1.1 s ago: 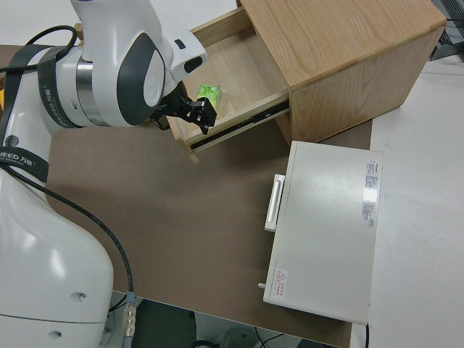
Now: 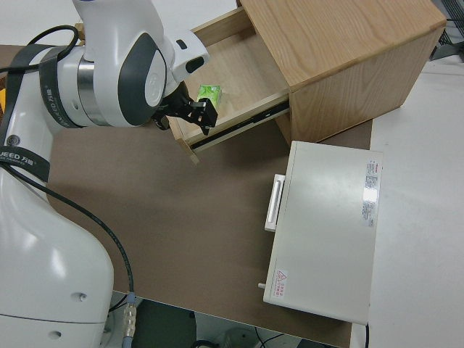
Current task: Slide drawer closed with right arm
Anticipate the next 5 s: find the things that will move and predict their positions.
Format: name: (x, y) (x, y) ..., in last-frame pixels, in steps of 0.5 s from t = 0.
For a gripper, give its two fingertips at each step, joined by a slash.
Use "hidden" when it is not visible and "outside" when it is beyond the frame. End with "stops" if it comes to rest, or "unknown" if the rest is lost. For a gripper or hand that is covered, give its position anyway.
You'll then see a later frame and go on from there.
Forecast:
wooden drawer with black handle: (216, 83) (216, 83) (216, 83) (216, 83) (216, 83) (216, 83) (216, 83) (217, 82) (221, 80) (238, 72) (256, 64)
small green carton: (207, 101) (207, 101) (207, 101) (207, 101) (207, 101) (207, 101) (207, 101) (208, 100) (213, 98) (229, 91) (248, 82)
robot's right gripper: (206, 132)/(169, 127) (190, 135)/(182, 134) (175, 137)/(175, 137) (146, 139)/(146, 139) (130, 150)/(130, 150) (138, 153)/(138, 153) (134, 149)/(134, 149) (149, 146)/(149, 145) (169, 139)/(169, 139) (200, 127)/(200, 127) (223, 119)/(222, 119)

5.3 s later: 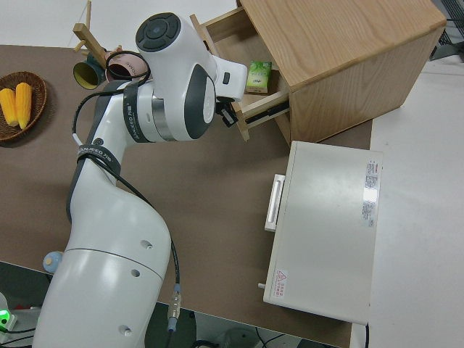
wooden drawer with black handle: (266, 59) (283, 51) (293, 47) (303, 42) (308, 40) stops
small green carton: (258, 78) (274, 70) hidden hidden hidden hidden hidden hidden hidden hidden hidden
robot's right gripper: (230, 116)/(230, 116) (250, 107)/(250, 107) (268, 100)/(268, 99) (275, 97)/(274, 97) (277, 96)/(277, 96) (267, 98)/(267, 98) (229, 109)/(228, 109) (229, 119)/(216, 118) (238, 117)/(200, 118) (226, 114)/(187, 117) (225, 115)/(186, 116)

